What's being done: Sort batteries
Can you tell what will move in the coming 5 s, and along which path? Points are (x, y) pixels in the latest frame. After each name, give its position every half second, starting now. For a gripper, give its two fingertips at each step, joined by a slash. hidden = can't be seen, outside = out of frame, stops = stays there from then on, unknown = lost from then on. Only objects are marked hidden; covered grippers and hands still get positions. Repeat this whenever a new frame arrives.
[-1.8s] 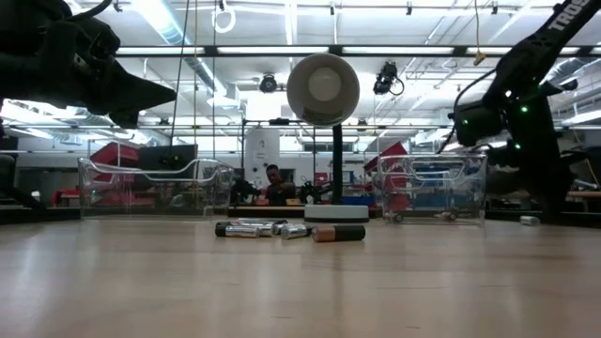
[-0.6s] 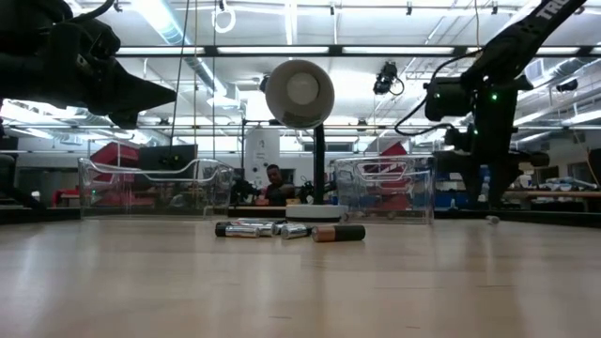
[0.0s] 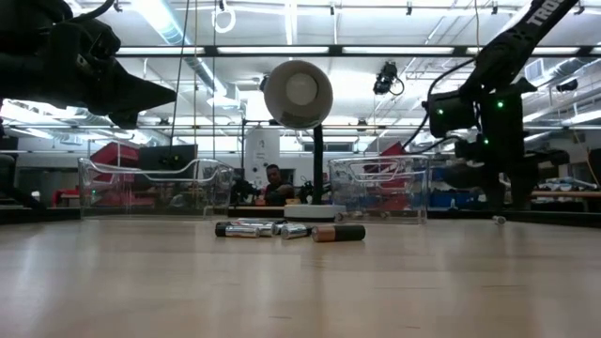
white desk lamp: (304, 141) (304, 141) (301, 141) (298, 141) (295, 141) stops
clear plastic bin: (378, 190) (378, 190) (374, 190) (370, 190) (366, 190) (366, 190) (366, 190) (366, 190) (366, 190) (361, 190) (359, 190)
silver Energizer battery: (499, 220) (458, 219) (446, 218) (434, 218) (426, 218) (431, 218) (433, 218) (435, 218) (437, 219) (429, 218) (425, 220)
robot's right gripper: (500, 217)/(517, 213) (479, 214)/(496, 212) (463, 213)/(478, 212) (449, 201)/(456, 201) (446, 206)/(446, 206) (440, 203)/(440, 203) (442, 210)/(442, 210) (443, 212)/(443, 212) (439, 219)/(439, 219) (424, 220)/(424, 220) (418, 222)/(418, 222)

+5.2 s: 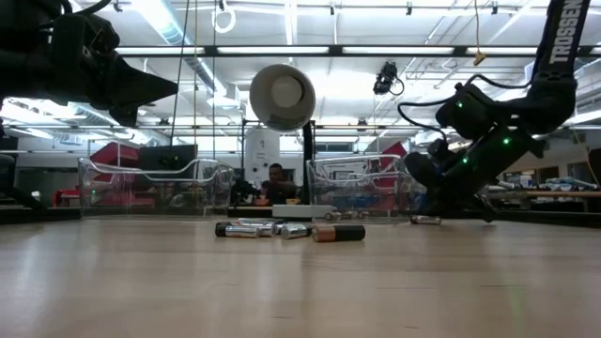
clear plastic bin: (359, 190) (361, 187) (362, 185) (364, 182) (366, 186) (367, 188) (385, 188) (414, 189) (425, 190) stops
silver Energizer battery: (425, 221) (426, 223) (427, 226) (427, 228) (431, 232) (436, 237) (441, 243) (446, 249) (451, 254) (455, 258) (456, 260)
robot's left gripper: (176, 89)/(176, 89) (176, 90)/(176, 89) (176, 89)/(176, 89) (176, 90)/(176, 89) (176, 89)/(176, 89) (177, 90)/(177, 90) (177, 91)/(177, 91) (176, 90)/(176, 90) (176, 91)/(176, 91) (171, 96)/(171, 96) (164, 91)/(164, 90)
robot's right gripper: (414, 222)/(414, 222) (402, 216)/(402, 216) (375, 154)/(375, 154) (365, 143)/(365, 143) (369, 145)/(369, 145) (313, 153)/(313, 153) (358, 162)/(358, 162) (454, 168)/(454, 168) (472, 171)/(472, 171) (448, 150)/(448, 150) (389, 90)/(389, 90)

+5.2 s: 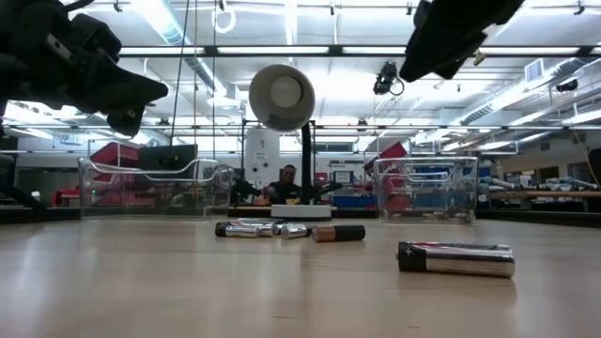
copper and black battery: (338, 233) (338, 233) (338, 233) (333, 233) (325, 232) (313, 180) (373, 119) (407, 140) (416, 177) (423, 215) (424, 216)
robot's left gripper: (165, 91)/(165, 91) (168, 93)/(168, 93) (168, 103)/(168, 103) (168, 110)/(168, 110) (171, 114)/(171, 113) stops
robot's right gripper: (407, 73)/(405, 78) (357, 172)/(355, 170) (360, 207)/(356, 202) (356, 249)/(353, 242) (346, 247)/(346, 244) (336, 209)/(335, 209) (383, 103)/(384, 105) (413, 139)/(415, 139) (411, 188)/(415, 188) (397, 168)/(403, 168) (348, 104)/(350, 106)

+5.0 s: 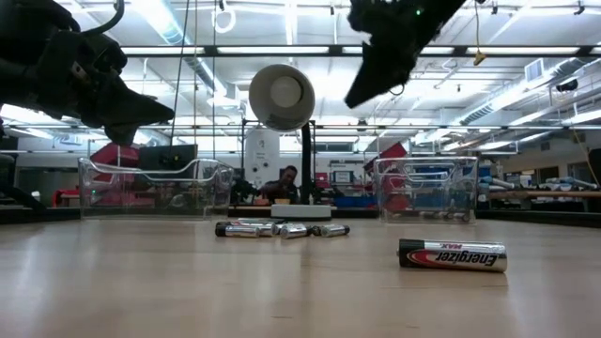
copper and black battery: (295, 229) (295, 229) (295, 229) (295, 229) (295, 229) (293, 228) (289, 227) (286, 225) (283, 214) (296, 145) (408, 135)
robot's right gripper: (348, 104)/(350, 106) (254, 116)/(260, 117) (263, 199)/(270, 199) (271, 211)/(280, 210) (269, 212)/(279, 211) (272, 219)/(281, 217) (280, 229)/(290, 227) (281, 230)/(287, 228) (279, 226)/(282, 226) (296, 143)/(298, 143) (414, 133)/(417, 133)

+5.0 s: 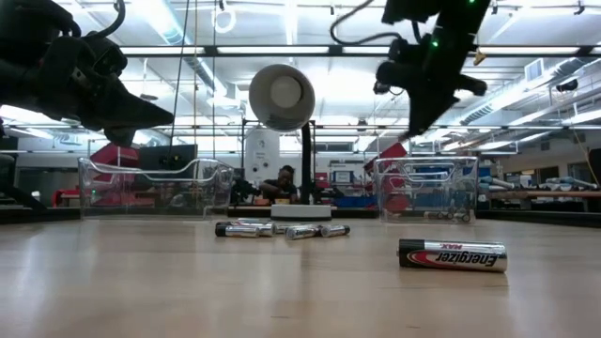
copper and black battery: (408, 135) (416, 155) (412, 165) (411, 181) (410, 199) (409, 214) stops
robot's right gripper: (414, 133)/(417, 133) (417, 151)/(420, 151) (410, 163)/(417, 161) (377, 150)/(385, 150) (368, 136)/(375, 136) (465, 156)/(468, 152) (446, 116)/(447, 115) (481, 147)/(481, 147) (473, 146)/(473, 146) (469, 132)/(469, 132) (470, 156)/(470, 156)

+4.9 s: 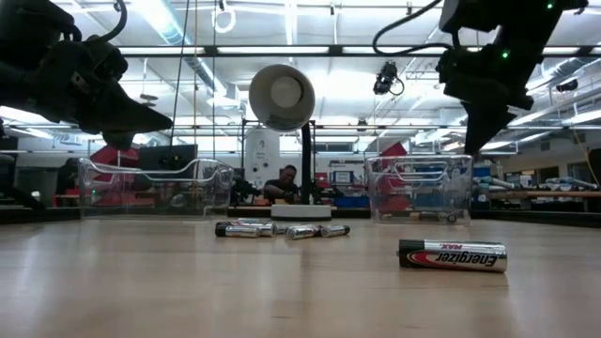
silver and black battery: (255, 223) (255, 223) (255, 223) (255, 223) (255, 223) (255, 223) (255, 223) (260, 223) (267, 223) (281, 221) (298, 220)
robot's left gripper: (169, 125)/(169, 125) (169, 125)/(169, 125) (166, 123)/(166, 123) (161, 112)/(161, 112) (192, 149)/(192, 149) (216, 193)/(216, 193) (222, 212)/(219, 215) (227, 230)/(223, 234) (225, 238)/(223, 240) (226, 230)/(225, 231) (239, 166)/(239, 165)
robot's right gripper: (470, 154)/(470, 154) (471, 158)/(471, 158) (480, 162)/(480, 162) (440, 125)/(440, 125) (422, 110)/(422, 110) (421, 109)/(421, 109) (418, 106)/(418, 106) (416, 104)/(416, 104) (415, 104)/(415, 104) (411, 99)/(411, 99) (336, 86)/(336, 86)

